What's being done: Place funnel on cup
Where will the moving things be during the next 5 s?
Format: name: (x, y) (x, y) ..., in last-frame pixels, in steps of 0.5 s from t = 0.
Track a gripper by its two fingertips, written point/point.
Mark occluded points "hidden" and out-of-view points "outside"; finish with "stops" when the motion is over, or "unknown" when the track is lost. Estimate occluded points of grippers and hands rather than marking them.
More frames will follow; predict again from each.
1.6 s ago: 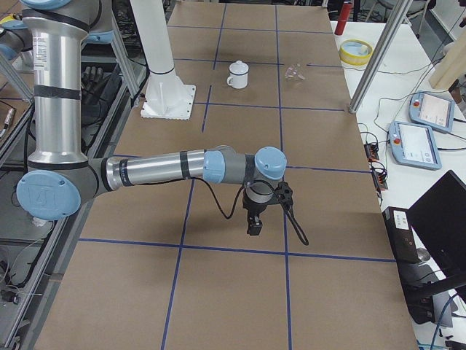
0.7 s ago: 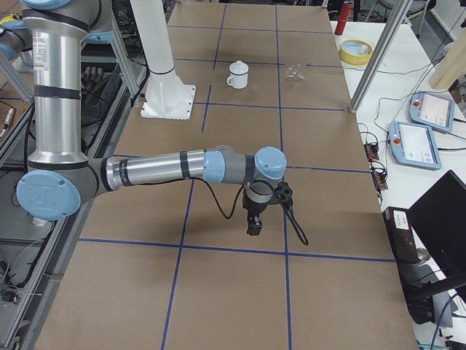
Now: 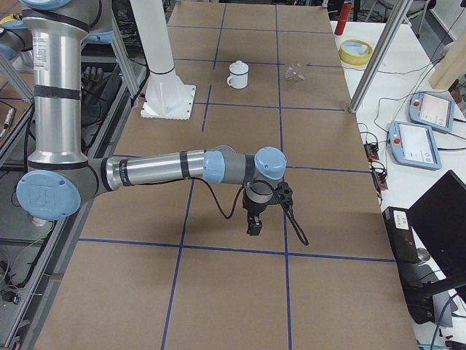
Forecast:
white cup lid with knob: (239, 67) (239, 67) (239, 67) (239, 67) (239, 67) (239, 67) (239, 67) (239, 65) (239, 63) (242, 60) (246, 54)
robot's left gripper: outside (268, 9)/(268, 14) (258, 32)/(259, 39) (250, 44)/(250, 52) (242, 54)/(243, 63) (240, 57)/(240, 65) (240, 60)/(240, 68) (239, 62)/(240, 69) (239, 63)/(240, 66) (244, 50)/(244, 53) (248, 43)/(247, 46)

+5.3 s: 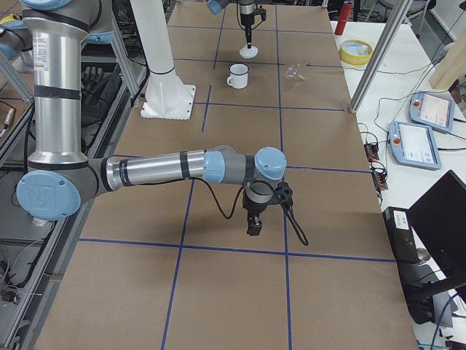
white cup lid with knob: (249, 51) (248, 58) (247, 63) stops
clear funnel: (293, 72) (293, 72) (293, 72) (293, 72) (293, 72) (293, 72) (293, 72) (293, 72) (293, 72) (294, 66) (296, 58)
robot's left gripper: (248, 48)/(248, 51) (248, 56)/(249, 59) (246, 61)/(247, 64) (247, 56)/(247, 63) (261, 40)/(264, 45) (279, 43)/(289, 45) (284, 60)/(296, 60) (284, 67)/(295, 68) (288, 70)/(300, 71) (293, 71)/(301, 71) (303, 61)/(303, 61)

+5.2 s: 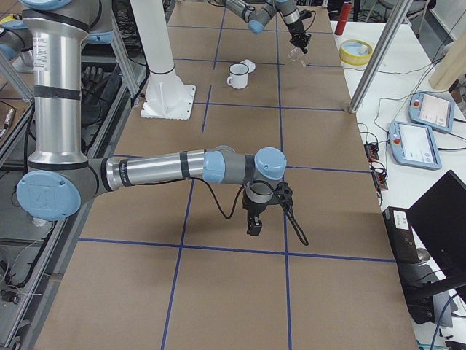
clear funnel: (296, 55) (280, 47) (263, 39) (248, 43) (240, 52) (239, 58) (238, 64) stops
robot's left gripper: (304, 55)/(304, 55) (295, 36)/(295, 36) (274, 35)/(274, 35) (252, 50)/(252, 51) (242, 59)/(242, 59) (239, 67)/(240, 67) (241, 70)/(242, 72) (242, 64)/(246, 72) (257, 45)/(262, 53) (275, 17)/(278, 24) outside/(282, 0)

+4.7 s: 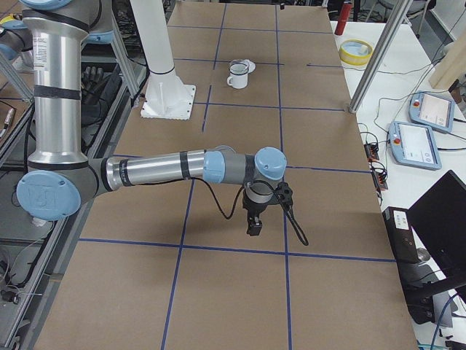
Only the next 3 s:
robot's left gripper: (279, 5)/(281, 13) outside outside/(270, 1) outside/(264, 1) stops

